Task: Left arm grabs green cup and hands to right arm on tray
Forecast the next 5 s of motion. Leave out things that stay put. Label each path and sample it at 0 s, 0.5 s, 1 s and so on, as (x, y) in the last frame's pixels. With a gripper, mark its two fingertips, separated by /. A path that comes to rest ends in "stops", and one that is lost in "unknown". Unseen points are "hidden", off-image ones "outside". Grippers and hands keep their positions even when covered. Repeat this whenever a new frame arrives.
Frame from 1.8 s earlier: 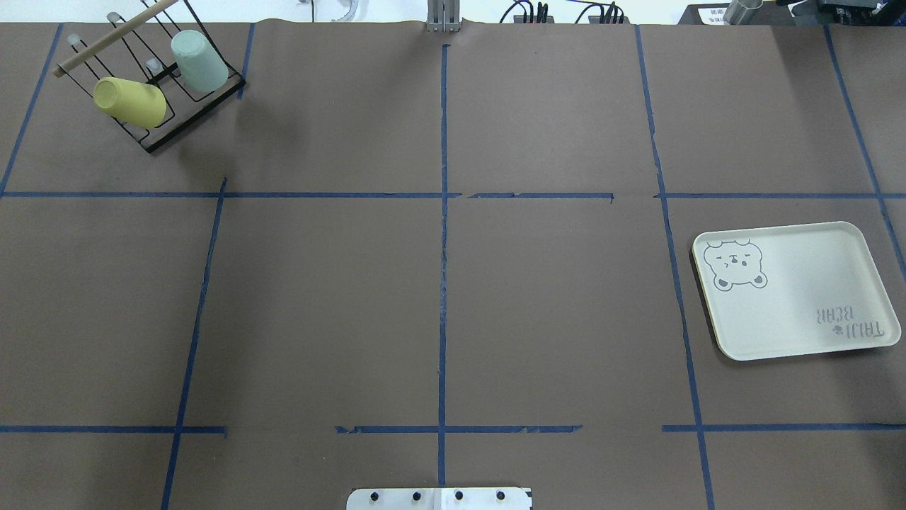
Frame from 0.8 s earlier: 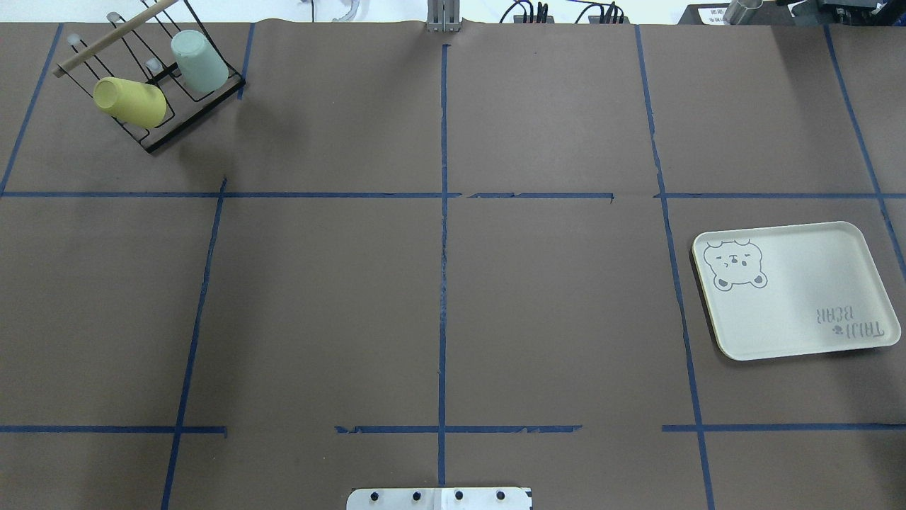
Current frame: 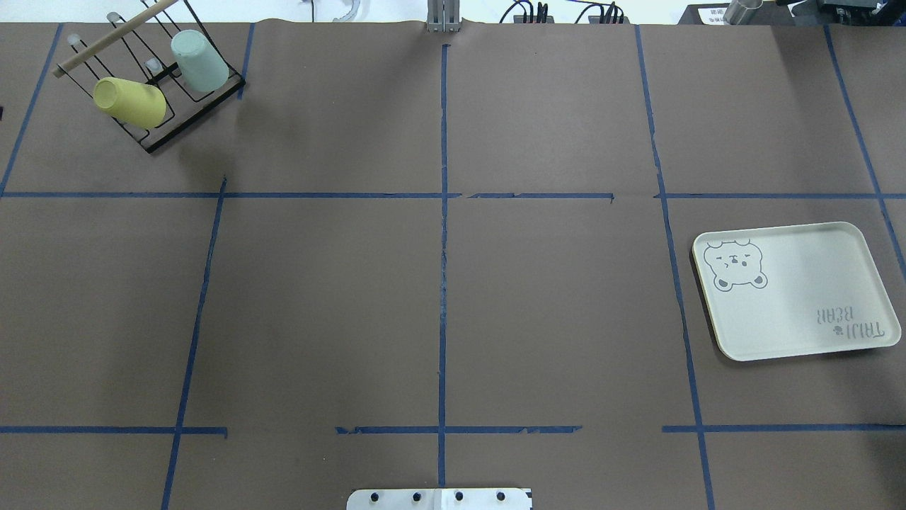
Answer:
pale green cup: (200, 61) (200, 61) (200, 61) (198, 59) (190, 50) (182, 41) (176, 42) (248, 100) (340, 151) (383, 182) (383, 207)
robot's left gripper: outside/(7, 114) (101, 56)/(159, 58) (153, 32)/(209, 39) (158, 38)/(212, 46) (168, 51)/(219, 58) (165, 38)/(202, 42) (128, 24)/(171, 27) (224, 97)/(267, 89) (332, 163)/(365, 140) (365, 198)/(383, 161) (379, 231)/(388, 187)
robot's right gripper: outside outside outside outside outside outside outside (814, 247)/(858, 232) (676, 233)/(723, 229) (590, 239)/(630, 252) (482, 237)/(518, 261)

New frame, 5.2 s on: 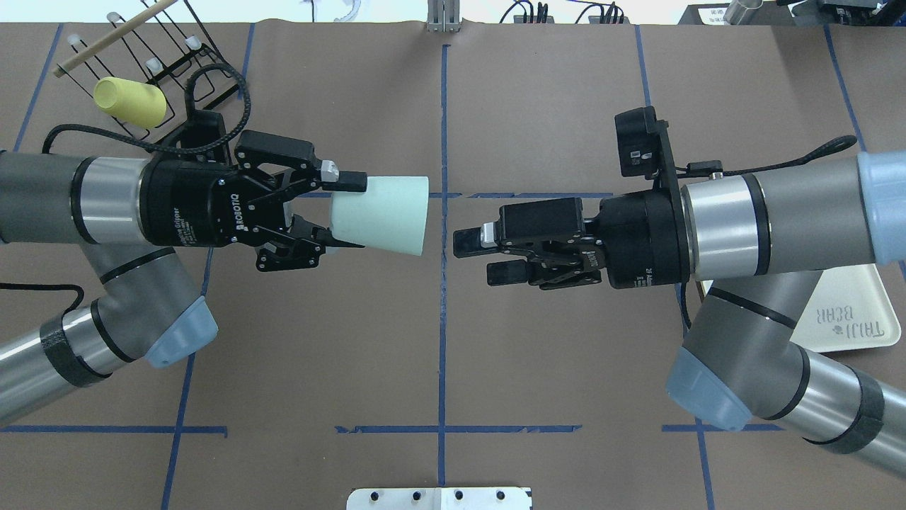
pale green cup: (381, 215) (353, 242) (364, 257) (378, 257) (389, 251) (402, 252) (418, 260) (434, 268) (490, 260) (594, 232) (695, 210)
robot's left gripper: (369, 238)/(370, 189) (342, 265)/(332, 215) (359, 284)/(348, 233) (374, 282)/(362, 229) (387, 272)/(372, 217) (391, 271)/(375, 216) (378, 279)/(353, 202) (351, 273)/(326, 201) (335, 225)/(324, 161) (312, 203)/(330, 155) (256, 207)/(295, 178)
robot's right gripper: (455, 246)/(486, 273) (423, 221)/(449, 258) (392, 198)/(418, 246) (381, 202)/(408, 250) (375, 209)/(401, 253) (369, 229)/(380, 245) (372, 238)/(374, 241) (391, 241)/(392, 243) (485, 258)/(486, 259) (586, 228)/(587, 229) (683, 190)/(684, 190)

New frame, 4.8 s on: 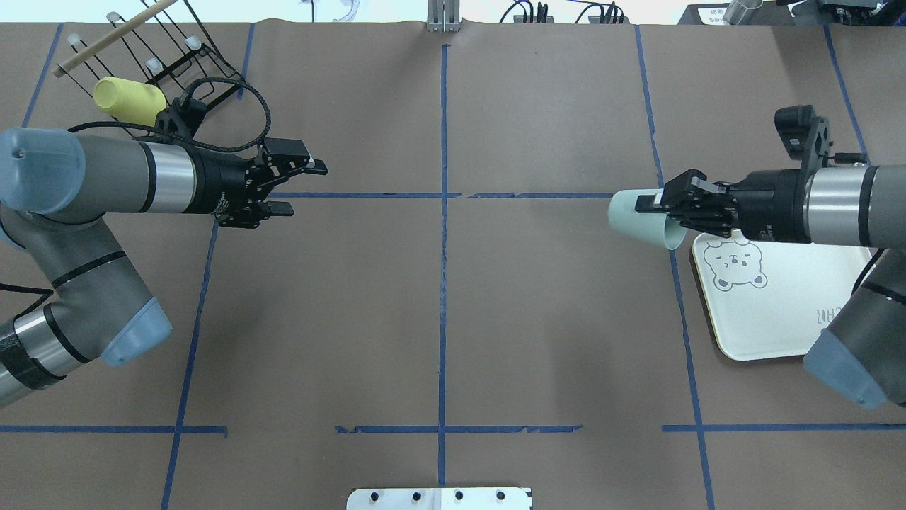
pale green cup: (647, 218) (746, 202) (807, 240) (814, 262) (804, 276) stops
robot's left gripper: (292, 207)/(323, 170) (208, 205)/(255, 184) (125, 200)/(185, 192) (110, 200)/(173, 194) (108, 204)/(171, 197) (108, 204)/(171, 198) (109, 205)/(172, 198) (104, 204)/(167, 200) (15, 199)/(78, 206) outside outside
robot's right gripper: (637, 205)/(638, 207) (729, 193)/(731, 194) (796, 246)/(798, 246) (783, 270)/(785, 270) (777, 282)/(780, 282) (785, 289)/(787, 288) (788, 289)/(792, 288) (796, 271)/(843, 261) outside outside outside

